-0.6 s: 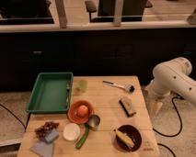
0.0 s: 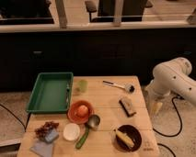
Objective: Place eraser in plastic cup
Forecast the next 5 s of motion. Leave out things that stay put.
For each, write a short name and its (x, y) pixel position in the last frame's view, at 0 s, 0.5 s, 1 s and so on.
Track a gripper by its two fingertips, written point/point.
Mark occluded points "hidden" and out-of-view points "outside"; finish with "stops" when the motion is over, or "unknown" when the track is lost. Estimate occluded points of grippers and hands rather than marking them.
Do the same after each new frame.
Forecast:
robot's right gripper: (152, 114)/(146, 91) (152, 114)/(146, 91) (152, 114)/(146, 92) (148, 117)/(143, 95) (147, 118)/(142, 97) (145, 121)/(141, 99) (143, 123)/(140, 102) (142, 125)/(140, 104) (141, 126)/(139, 106) (140, 128)/(139, 108) (139, 128)/(138, 108)

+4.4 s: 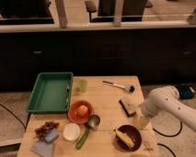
robot's right gripper: (140, 127)/(139, 108) (139, 128)/(138, 108) (138, 129)/(138, 109) (137, 129)/(137, 110) (137, 130)/(137, 110) (136, 130)/(137, 111) (136, 131)/(137, 112) (136, 131)/(137, 112) (135, 131)/(137, 112) (135, 127)/(137, 108) (132, 122)/(134, 104)

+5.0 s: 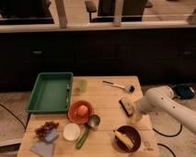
robot's right gripper: (132, 122)/(134, 104) (126, 117)/(129, 100) (125, 115)/(128, 98) (126, 117)/(130, 101) (127, 116)/(131, 100) (127, 117)/(131, 101) (127, 117)/(132, 101) (128, 117)/(133, 102) (128, 117)/(133, 102) (129, 118)/(134, 102) (129, 118)/(135, 103)

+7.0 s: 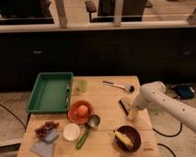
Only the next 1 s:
robot's right gripper: (129, 118)/(135, 103) (126, 116)/(132, 101) (125, 113)/(129, 102)

